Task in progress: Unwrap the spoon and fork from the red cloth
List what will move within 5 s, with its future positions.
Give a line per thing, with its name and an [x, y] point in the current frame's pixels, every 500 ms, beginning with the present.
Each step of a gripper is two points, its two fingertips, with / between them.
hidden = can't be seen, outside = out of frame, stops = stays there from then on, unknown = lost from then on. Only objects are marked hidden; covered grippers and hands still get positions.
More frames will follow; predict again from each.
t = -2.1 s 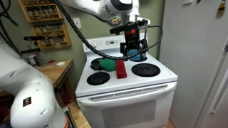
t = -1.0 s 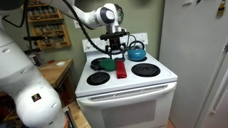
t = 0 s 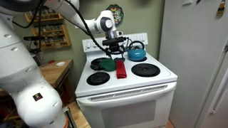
red cloth: [121, 69] [121, 69] [121, 69] [121, 70] [121, 70] [122, 70] [124, 70] [125, 70] stops
gripper: [123, 58]/[112, 60] [123, 57]/[113, 59] [123, 65]/[113, 66] [121, 69]/[114, 70] [119, 69]/[118, 69] [122, 69]/[122, 69] [129, 66]/[129, 66] [133, 64]/[129, 65] [129, 65]/[120, 67] [129, 68]/[120, 69] [126, 70]/[123, 70]

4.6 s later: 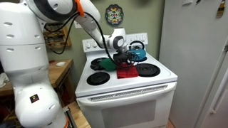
gripper: [128, 68]/[121, 69] [125, 70]/[123, 70] [124, 71]/[124, 71] [126, 71]/[122, 71] [127, 71]/[121, 70] [124, 71]/[124, 71] [121, 71]/[121, 71] [125, 70]/[119, 70] [125, 71]/[116, 70] [121, 72]/[118, 71] [116, 69]/[114, 69]

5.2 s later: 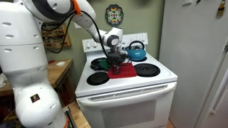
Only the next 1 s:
gripper: [115, 69]/[111, 69] [114, 67]/[105, 66] [114, 60]/[105, 63]

